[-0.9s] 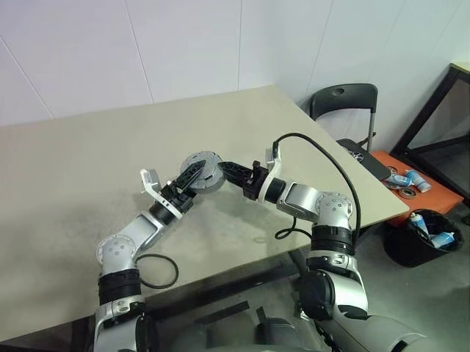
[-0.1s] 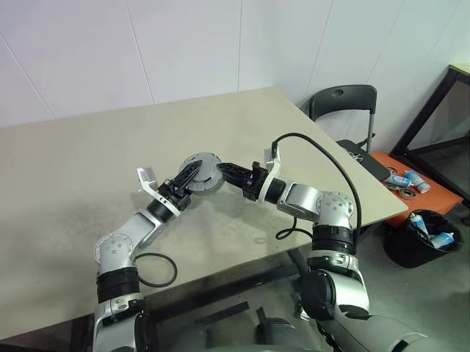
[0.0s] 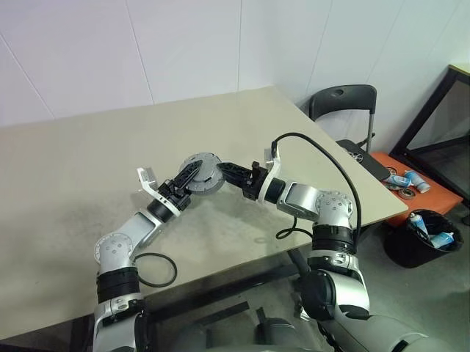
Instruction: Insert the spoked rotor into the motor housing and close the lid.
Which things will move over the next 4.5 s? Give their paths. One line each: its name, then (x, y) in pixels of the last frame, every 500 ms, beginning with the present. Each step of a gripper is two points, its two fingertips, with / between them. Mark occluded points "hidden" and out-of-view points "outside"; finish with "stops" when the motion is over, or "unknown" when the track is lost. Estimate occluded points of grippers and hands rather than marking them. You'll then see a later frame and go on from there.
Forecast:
round gray motor housing with lid: (202, 174) (211, 176) (128, 161) (112, 183) (100, 197) stops
left gripper: (203, 160)/(199, 175) (210, 163)/(206, 175) (123, 146)/(123, 160) (107, 167)/(108, 181) (87, 172)/(88, 184) (74, 154)/(74, 160) (144, 176)/(135, 170) (183, 189)/(168, 177) (176, 191)/(158, 179) (172, 190)/(155, 178)
right gripper: (217, 165)/(220, 175) (217, 161)/(221, 175) (217, 156)/(222, 170) (215, 159)/(221, 173) (215, 161)/(220, 174) (214, 164)/(221, 174) (221, 176)/(231, 177) (224, 183)/(236, 178) (217, 185)/(229, 179) (214, 185)/(227, 180)

